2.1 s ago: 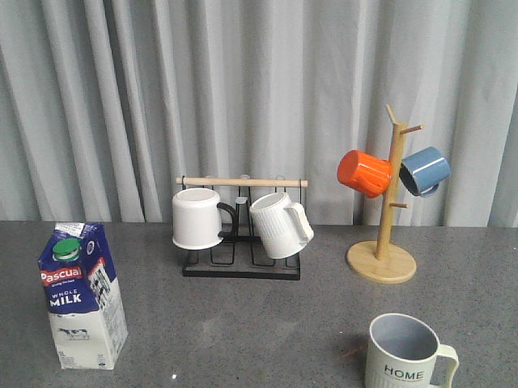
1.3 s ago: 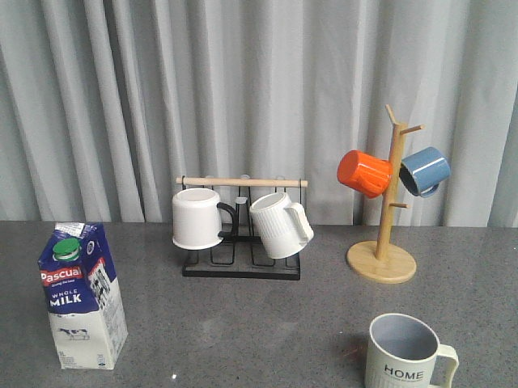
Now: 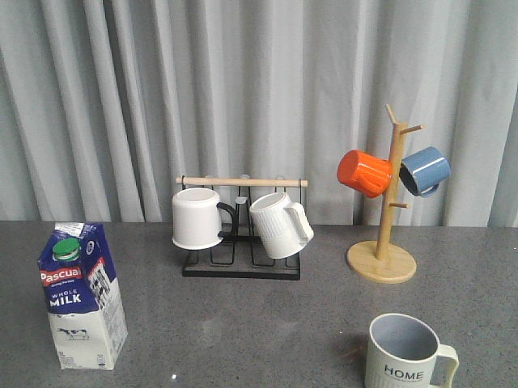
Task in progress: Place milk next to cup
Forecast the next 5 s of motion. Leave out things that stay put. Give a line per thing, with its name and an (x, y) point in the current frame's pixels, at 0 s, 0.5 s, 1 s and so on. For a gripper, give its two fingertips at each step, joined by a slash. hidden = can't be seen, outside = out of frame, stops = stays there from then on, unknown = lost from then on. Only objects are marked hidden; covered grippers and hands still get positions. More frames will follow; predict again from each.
white HOME mug: (406, 357) (406, 357) (406, 357) (406, 357) (406, 357) (391, 353) (346, 329) (294, 337) (286, 352) stops
robot's right gripper: outside outside outside outside (455, 386)/(489, 386) (418, 374)/(432, 372) (369, 298)/(371, 298) (323, 345)/(325, 344) (315, 355)/(336, 348) (338, 367)/(360, 356) outside

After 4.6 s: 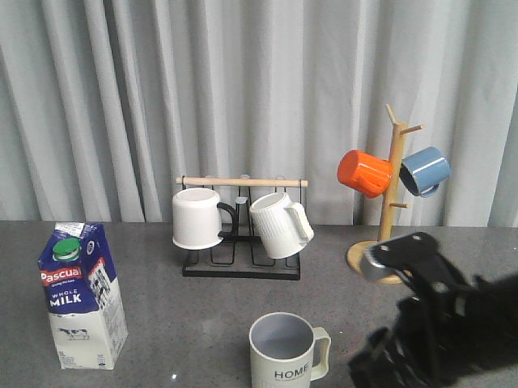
blue and white milk carton: (83, 297) (83, 297) (83, 297) (83, 297) (83, 297) (83, 297) (83, 297) (83, 297) (117, 285) (161, 269) (186, 310)
robot's left gripper: outside outside outside outside outside/(21, 221) (24, 248)/(70, 246) (46, 254)/(88, 252) (63, 279)/(101, 277) (65, 280)/(90, 279) (136, 250)/(158, 247) (163, 290)/(185, 294)
robot's right gripper: (353, 366)/(373, 355) outside outside outside outside stops

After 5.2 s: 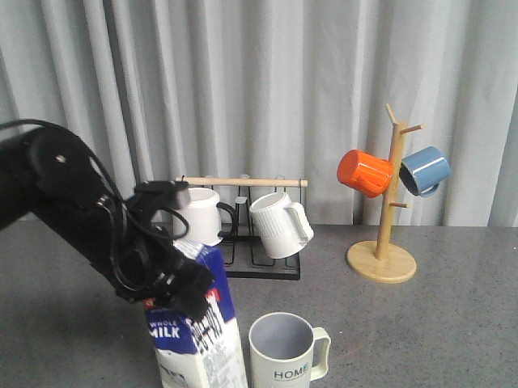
blue and white milk carton: (196, 326) (204, 333) (207, 339) (211, 342) (214, 343) stops
robot's left gripper: (182, 310)/(204, 316) (191, 320)/(213, 325) (189, 320)/(227, 326) (167, 266)/(208, 271) (23, 213)/(28, 215) outside outside outside outside outside outside

